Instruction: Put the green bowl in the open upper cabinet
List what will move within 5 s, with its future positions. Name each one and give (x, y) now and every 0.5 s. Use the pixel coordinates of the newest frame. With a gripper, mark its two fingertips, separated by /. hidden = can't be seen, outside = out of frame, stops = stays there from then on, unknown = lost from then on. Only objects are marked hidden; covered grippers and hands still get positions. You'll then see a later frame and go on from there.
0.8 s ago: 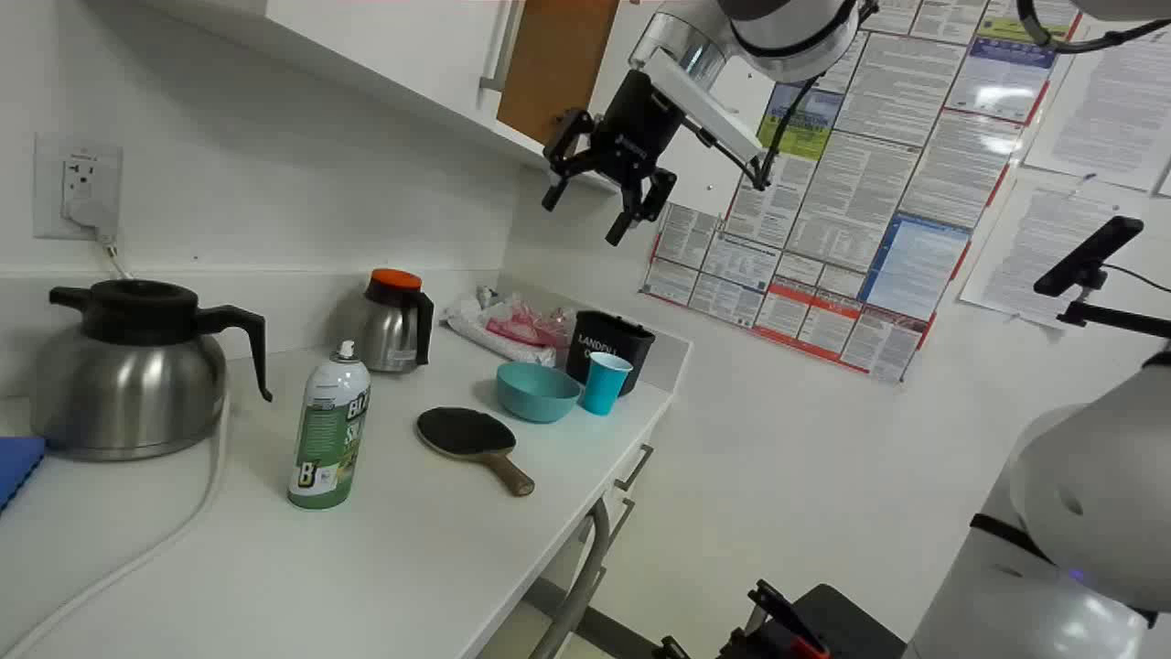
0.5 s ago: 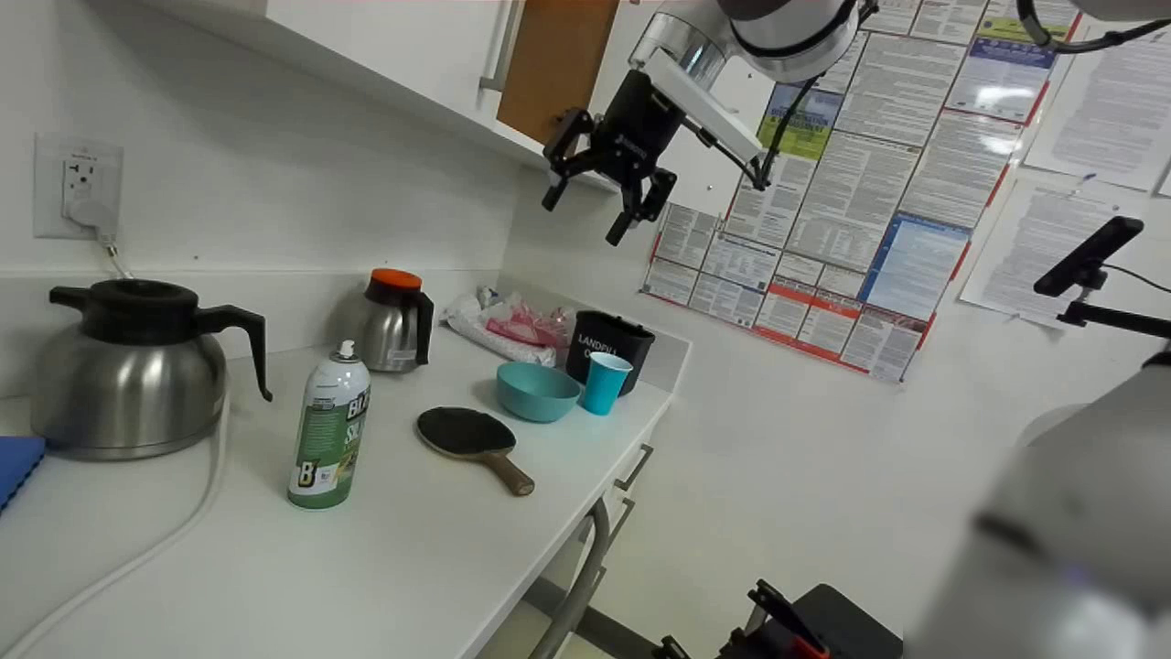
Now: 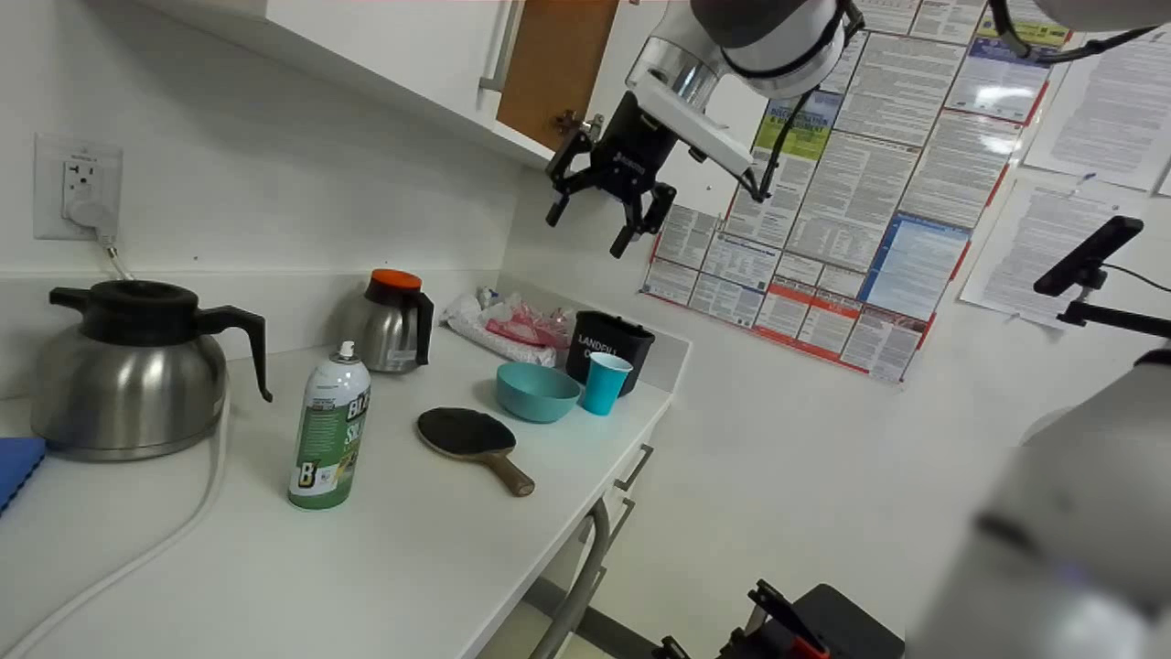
teal green bowl: (538, 390) (538, 390) (538, 390) (538, 390) (538, 390) (538, 390) (537, 390) (532, 385) (537, 359) (564, 301) (591, 239)
gripper: (609, 253)/(551, 224) (601, 318)/(549, 292) (615, 370)/(570, 344) (614, 373)/(570, 348) (601, 389)/(563, 363) (583, 412)/(549, 386) (570, 419)/(551, 405) (561, 406)/(559, 405) (567, 380)/(565, 379) (599, 326)/(597, 324) (624, 265)/(622, 263)

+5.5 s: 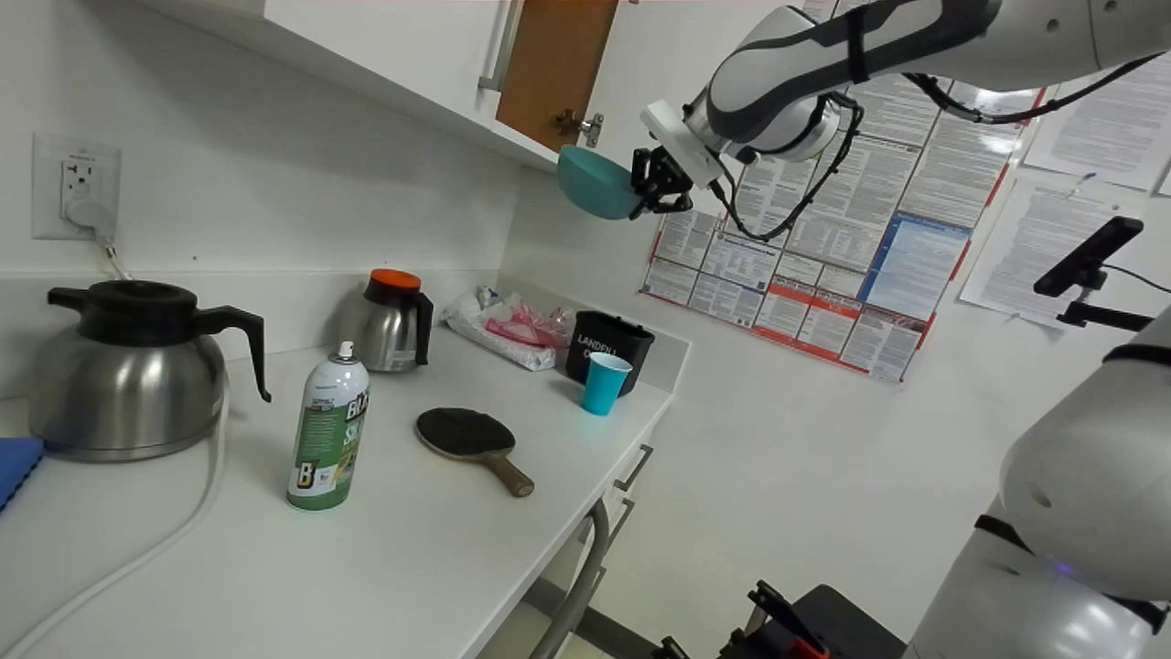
teal green bowl: (598, 183) (609, 134) (606, 84) (564, 81) (543, 86) (532, 95) (521, 104) stops
gripper: (631, 215)/(629, 212) (647, 166)/(645, 163) (642, 117)/(640, 114) (597, 104)/(595, 101) (565, 122)/(563, 119) (549, 127)/(547, 125) (545, 129)/(535, 119) (557, 120)/(528, 89) (580, 94)/(544, 57) (639, 116)/(598, 86) (662, 193)/(614, 174)

